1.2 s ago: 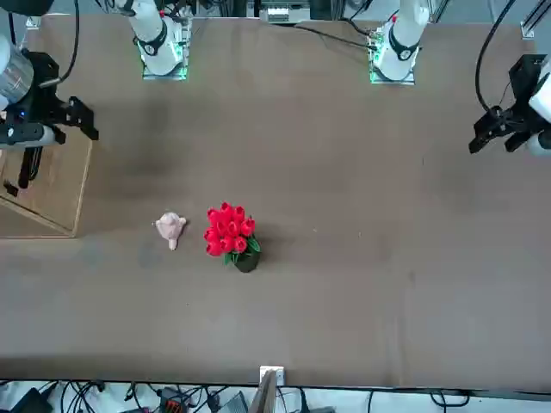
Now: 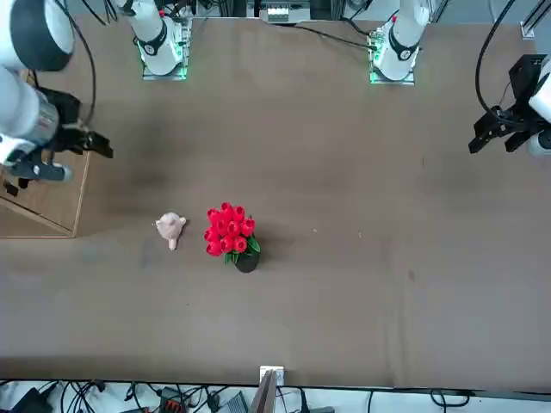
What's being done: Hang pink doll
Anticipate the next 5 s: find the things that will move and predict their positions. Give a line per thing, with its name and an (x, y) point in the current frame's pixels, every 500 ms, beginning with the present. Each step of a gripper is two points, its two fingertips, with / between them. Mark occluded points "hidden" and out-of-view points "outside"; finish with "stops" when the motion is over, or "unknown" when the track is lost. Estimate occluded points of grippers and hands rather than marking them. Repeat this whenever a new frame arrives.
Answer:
pink plush doll: (170, 228) (170, 228) (170, 228) (170, 228) (170, 228) (170, 230) (147, 231) (116, 232) (85, 228) (61, 211) (55, 206)
left gripper: (110, 156)/(79, 153) (152, 180)/(121, 175) (183, 219)/(156, 211) (188, 236)/(159, 227) (187, 239)/(160, 231) (184, 238)/(162, 233) (159, 237)/(140, 235) (128, 235)/(110, 237) (98, 225)/(83, 232) (75, 198)/(70, 210) (68, 194)/(64, 206)

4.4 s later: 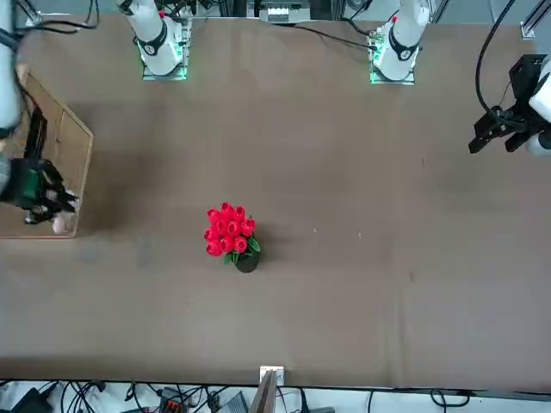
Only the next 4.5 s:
pink plush doll: (62, 212) (56, 207) (51, 202) (45, 198) (47, 198) (48, 199) (50, 200) (46, 205) stops
left gripper: (77, 199)/(71, 211) (70, 195)/(65, 207) (63, 191)/(59, 203) (57, 187)/(53, 199) (57, 185)/(53, 199) (57, 184)/(53, 199) (57, 182)/(53, 200) (45, 172)/(41, 207) (40, 166)/(47, 195) (52, 152)/(65, 167)

